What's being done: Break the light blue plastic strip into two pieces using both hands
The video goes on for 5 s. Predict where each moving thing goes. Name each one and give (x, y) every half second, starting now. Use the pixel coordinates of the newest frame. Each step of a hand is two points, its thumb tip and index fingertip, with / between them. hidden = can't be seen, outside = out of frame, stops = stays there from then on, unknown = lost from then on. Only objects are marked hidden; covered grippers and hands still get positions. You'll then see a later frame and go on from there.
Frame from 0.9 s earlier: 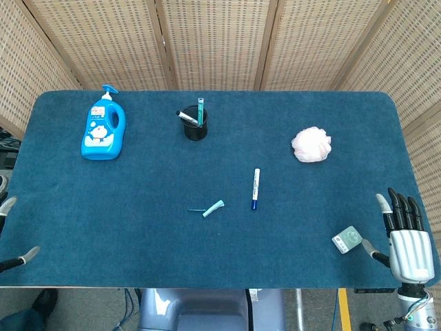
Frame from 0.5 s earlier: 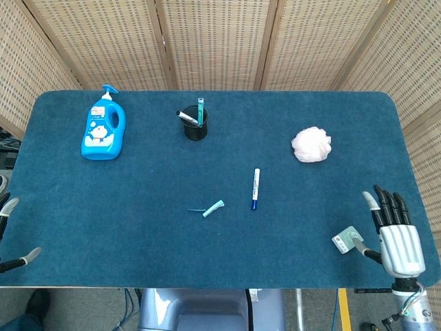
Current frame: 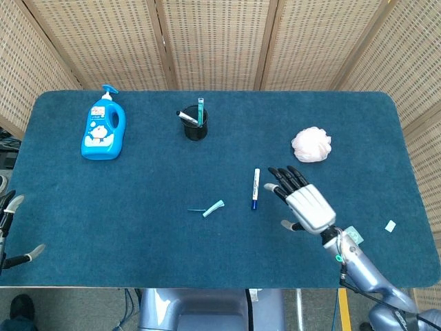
long light blue strip: (214, 208) (214, 208) (214, 208) (214, 208) (214, 209) (213, 208) (208, 199) (205, 197) (201, 194) stops
short light blue strip: (197, 210) (197, 210) (197, 210) (197, 210) (197, 212) (196, 213) (190, 202) (186, 199) (181, 196) stops
left robot hand: (44, 245)/(23, 196) (46, 241)/(27, 192) (47, 240)/(30, 191) (48, 240)/(31, 191) (48, 241)/(32, 192) (49, 241)/(33, 192) (71, 213)/(66, 166) (125, 192)/(131, 165) (164, 197)/(170, 177) (175, 199)/(178, 184) (180, 196)/(180, 187)
right robot hand: (282, 222)/(265, 185) (244, 210)/(232, 185) (226, 205)/(217, 190) (222, 207)/(214, 196) (220, 207)/(214, 200) (218, 206)/(214, 200) (216, 197)/(211, 190) (213, 194)/(209, 187) (209, 193)/(206, 186) stops

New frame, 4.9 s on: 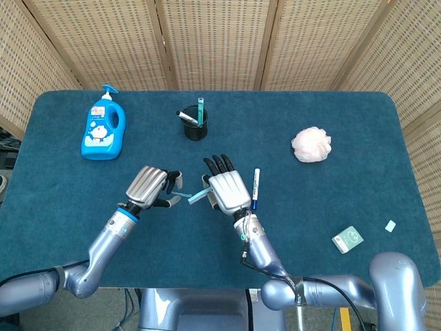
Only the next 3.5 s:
long light blue strip: (201, 194) (201, 196) (202, 197) (204, 196) (206, 195) (212, 194) stops
short light blue strip: (181, 194) (183, 194) (184, 193) (184, 192) (171, 185) (134, 173) (121, 169) (121, 169)
left robot hand: (179, 197)/(180, 187) (182, 196)/(182, 189) (185, 195)/(184, 191) (183, 194)/(182, 189) (168, 188)/(167, 183) (127, 180)/(126, 159) (99, 182)/(95, 136) (83, 184)/(75, 135)
right robot hand: (209, 193)/(206, 186) (209, 194)/(206, 187) (210, 194)/(207, 188) (212, 194)/(209, 188) (215, 193)/(212, 186) (222, 195)/(217, 174) (236, 198)/(228, 153) (252, 191)/(244, 145)

